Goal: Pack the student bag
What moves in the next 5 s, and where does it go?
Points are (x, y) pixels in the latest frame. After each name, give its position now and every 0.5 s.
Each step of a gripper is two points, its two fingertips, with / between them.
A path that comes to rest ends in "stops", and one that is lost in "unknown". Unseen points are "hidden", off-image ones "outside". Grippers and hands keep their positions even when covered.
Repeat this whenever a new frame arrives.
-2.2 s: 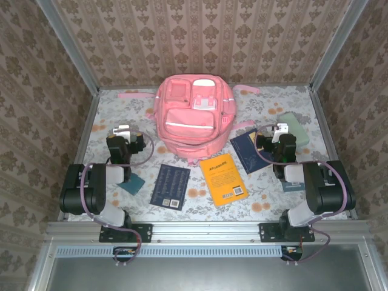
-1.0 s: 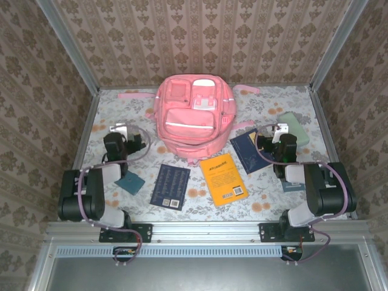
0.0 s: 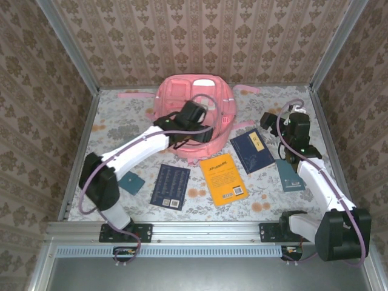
pink backpack: (195, 116) (195, 116) (192, 112) (189, 109) stops
robot's left gripper: (191, 128)/(207, 133) (203, 139)/(215, 148) (206, 142)/(207, 142) (198, 129)/(198, 129) (197, 129)/(198, 129) (199, 125)/(199, 126) stops
robot's right gripper: (267, 116)/(287, 124) (246, 121)/(262, 124) (237, 120)/(248, 120) (229, 120)/(234, 120) (226, 112)/(231, 114) (225, 107)/(229, 110) (225, 111)/(230, 116) (225, 105)/(229, 108) (223, 105)/(228, 109) (222, 104)/(225, 108) (221, 103)/(225, 109)

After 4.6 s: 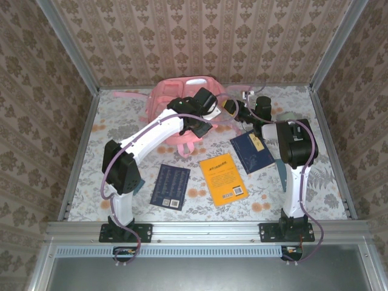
robot's left gripper: (200, 127)/(201, 127) (202, 125)/(202, 126) (202, 124)/(202, 125) (201, 125)/(201, 125) (201, 126)/(201, 126) (201, 126)/(202, 126) (201, 125)/(202, 125) (200, 126)/(201, 127) (196, 127)/(197, 128) (195, 127)/(196, 128) (163, 125)/(173, 125)
robot's right gripper: (221, 104)/(225, 109) (221, 102)/(224, 109) (221, 102)/(223, 107) (225, 105)/(226, 109) (224, 107)/(225, 109) (223, 107)/(224, 109) (222, 107)/(222, 108) (224, 110)/(224, 110) (222, 121)/(222, 121) (208, 128)/(208, 128) (205, 135)/(206, 135)

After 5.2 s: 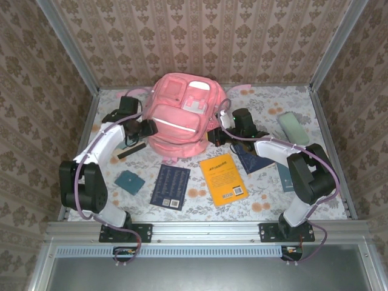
pink backpack: (184, 115) (186, 115) (186, 115) (186, 115) (186, 115) (186, 115) (186, 115) (186, 115) (188, 114) (190, 113) (192, 112)
robot's left gripper: (144, 135)/(154, 131) (174, 131)/(183, 131) (195, 139)/(201, 142) (192, 142)/(197, 144) (196, 143)/(200, 144) (199, 145)/(199, 145) (198, 145)/(200, 146) (198, 148)/(198, 148) (194, 146)/(194, 146) (170, 146)/(170, 146) (159, 142)/(159, 142)
robot's right gripper: (205, 136)/(205, 136) (209, 137)/(212, 137) (219, 131)/(224, 132) (220, 134)/(225, 135) (221, 136)/(225, 137) (220, 136)/(225, 137) (210, 135)/(217, 137) (207, 137)/(213, 140) (210, 139)/(210, 139) (217, 135)/(217, 135) (220, 130)/(223, 133)

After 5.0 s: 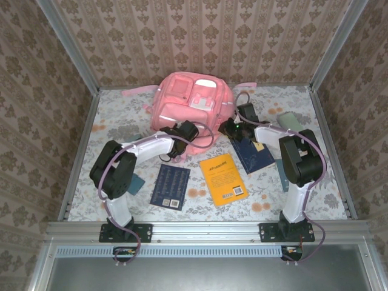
pink backpack: (192, 112) (199, 112) (205, 113) (204, 112) (204, 112) (204, 111) (205, 111) (205, 112) stops
robot's left gripper: (159, 142)/(159, 142) (193, 138)/(193, 138) (203, 141)/(203, 141) (200, 147)/(200, 147) (180, 146)/(180, 146) (164, 135)/(164, 135) (156, 130)/(167, 138) (173, 119)/(185, 125) (198, 135)/(207, 141) (196, 133)/(205, 141) (197, 130)/(205, 139)
robot's right gripper: (220, 131)/(222, 133) (223, 130)/(230, 136) (227, 144)/(234, 152) (220, 148)/(221, 149) (222, 143)/(222, 144) (220, 141)/(221, 141) (221, 140)/(222, 141) (217, 143)/(218, 145) (218, 145)/(219, 146) (218, 148)/(219, 149) (217, 148)/(218, 149)

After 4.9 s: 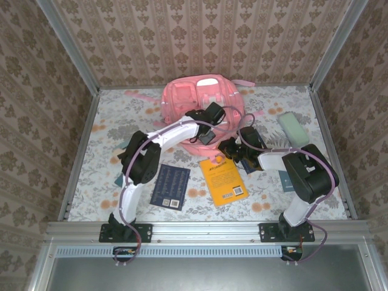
pink backpack: (203, 114) (201, 113) (190, 113) (185, 113) stops
navy book with yellow label: (252, 151) (252, 151) (252, 151) (252, 151) (252, 151) (252, 151) (252, 151) (252, 151) (249, 151) (246, 152) (242, 150)
robot's left gripper: (197, 129)/(205, 138) (200, 133)/(200, 133) (187, 118)/(187, 118) (181, 108)/(181, 108) (182, 117)/(182, 117) (184, 120)/(187, 122) (208, 134)/(219, 135) (226, 146)/(235, 143) (229, 145)/(239, 142) (226, 155)/(237, 153) (229, 154)/(237, 151)
robot's right gripper: (217, 148)/(218, 149) (215, 147)/(216, 148) (210, 148)/(211, 149) (205, 146)/(210, 151) (228, 135)/(246, 142) (253, 144)/(272, 152) (254, 146)/(271, 154) (253, 148)/(269, 155) (250, 152)/(263, 160) (253, 155)/(261, 159) (251, 155)/(257, 159)

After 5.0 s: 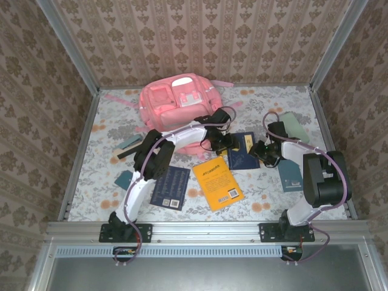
navy book with yellow label: (242, 150) (248, 145) (245, 124) (244, 121) (244, 124) (245, 128) (242, 132) (231, 133) (217, 130) (198, 119) hidden
robot's left gripper: (228, 154)/(237, 151) (239, 143)/(239, 143) (236, 119)/(236, 119) (234, 120)/(235, 119) (222, 123)/(226, 120) (188, 123)/(196, 125) (187, 127)/(194, 134) (191, 126)/(191, 126) (183, 99)/(183, 99) (184, 97)/(184, 97) (189, 101)/(189, 101)
robot's right gripper: (251, 155)/(257, 159) (247, 152)/(257, 158) (246, 126)/(253, 137) (246, 114)/(248, 123) (247, 120)/(247, 121) (249, 125)/(249, 126) (247, 129)/(247, 130) (238, 131)/(239, 132) (226, 130)/(227, 131) (205, 116)/(206, 118) (194, 107)/(195, 109)

